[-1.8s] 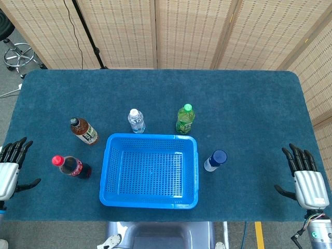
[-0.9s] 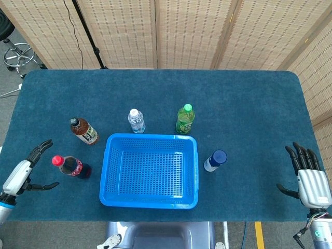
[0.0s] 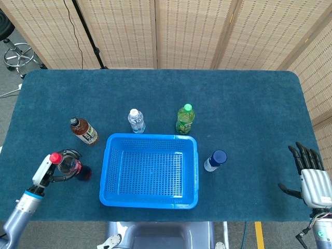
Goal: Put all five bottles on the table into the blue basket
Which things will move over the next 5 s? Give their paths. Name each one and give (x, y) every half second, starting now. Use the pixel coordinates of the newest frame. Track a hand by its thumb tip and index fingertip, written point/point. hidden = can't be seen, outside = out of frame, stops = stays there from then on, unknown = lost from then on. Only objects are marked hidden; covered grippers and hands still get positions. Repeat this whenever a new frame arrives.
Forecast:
cola bottle with red cap: (73, 167) (57, 161) (106, 167) (129, 176) (126, 183) (125, 186) stops
white bottle with dark blue cap: (215, 161) (215, 161) (215, 161) (215, 161) (215, 161) (215, 161) (215, 161) (215, 161) (215, 161) (214, 160) (219, 154)
left robot hand: (77, 171)/(81, 155) (62, 166)/(67, 149) (112, 174)/(118, 157) (134, 183)/(141, 168) (120, 193)/(126, 152) (85, 182)/(83, 136) (47, 171)/(35, 130) (34, 171)/(19, 130) stops
right robot hand: (279, 184)/(289, 146) (276, 185)/(286, 147) (278, 185)/(287, 147) (278, 184)/(287, 146) (277, 185)/(286, 147) (275, 185)/(285, 147) (259, 182)/(266, 145) (238, 177)/(242, 140) (222, 172)/(225, 138) (214, 167)/(217, 144) (217, 159)/(220, 142)

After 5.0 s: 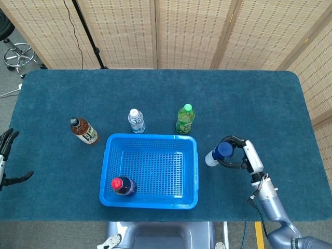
white bottle with dark blue cap: (219, 154) (210, 150) (179, 181) (179, 185) (180, 189) stops
green bottle: (185, 120) (185, 120) (185, 120) (185, 120) (185, 120) (185, 120) (185, 120) (185, 120) (186, 118) (186, 125) (186, 143)
left robot hand: (34, 172)/(19, 132) (34, 174)/(20, 133) (34, 174)/(21, 133) (33, 174)/(19, 133) (31, 174)/(16, 133) (28, 173)/(12, 132) (27, 171)/(9, 131) (27, 169)/(9, 130) (27, 168)/(8, 129) (29, 169)/(12, 129) (32, 169)/(16, 130)
right robot hand: (217, 159)/(220, 142) (209, 158)/(209, 140) (179, 188)/(176, 168) (184, 200)/(176, 167) (195, 194)/(187, 152) (208, 157)/(211, 117) (197, 137)/(202, 102) (181, 130)/(187, 98) (176, 122)/(182, 101) (176, 128)/(180, 113) (176, 149)/(178, 133)

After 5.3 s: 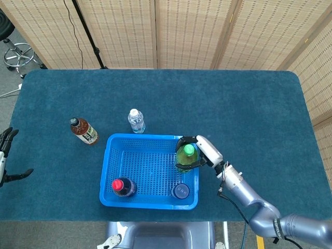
green bottle: (187, 158) (181, 170) (174, 172) stops
brown tea bottle: (85, 131) (85, 131) (85, 131) (85, 131) (85, 131) (85, 131) (86, 130) (87, 126) (91, 128) (117, 150) (132, 161)
left robot hand: (33, 170)/(18, 130) (34, 170)/(20, 131) (35, 169)/(20, 130) (34, 164)/(17, 125) (42, 151)/(24, 114) (68, 139)/(54, 105) (92, 138)/(84, 109) (96, 132)/(92, 116) (100, 136)/(100, 119) (123, 161)/(127, 143) (133, 170)/(142, 142)
right robot hand: (176, 165)/(176, 148) (181, 174)/(172, 147) (191, 163)/(187, 123) (201, 137)/(203, 96) (212, 134)/(215, 95) (241, 152)/(243, 113) (263, 170)/(266, 134) (265, 174)/(270, 138) stops

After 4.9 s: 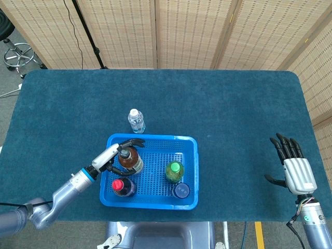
brown tea bottle: (131, 160) (135, 162) stops
clear water bottle: (136, 122) (136, 122) (136, 122) (136, 122) (136, 122) (136, 122) (139, 114) (135, 111) (109, 137) (117, 144) (118, 155)
left robot hand: (135, 171)/(144, 146) (128, 168)/(134, 128) (106, 141)/(101, 98) (115, 130)/(110, 95) (128, 131)/(126, 98) (137, 130)/(135, 101) (140, 120)/(138, 103) (135, 119)/(132, 99) (108, 146)/(114, 126) (116, 152)/(122, 131) (117, 160)/(122, 127)
right robot hand: (265, 175)/(270, 139) (265, 176)/(270, 139) (261, 177)/(266, 140) (260, 177)/(265, 140) (260, 176)/(265, 140) (259, 175)/(264, 139) (259, 175)/(264, 138) (258, 176)/(262, 140) (255, 178)/(258, 141) (255, 178)/(259, 141) (257, 178)/(262, 141)

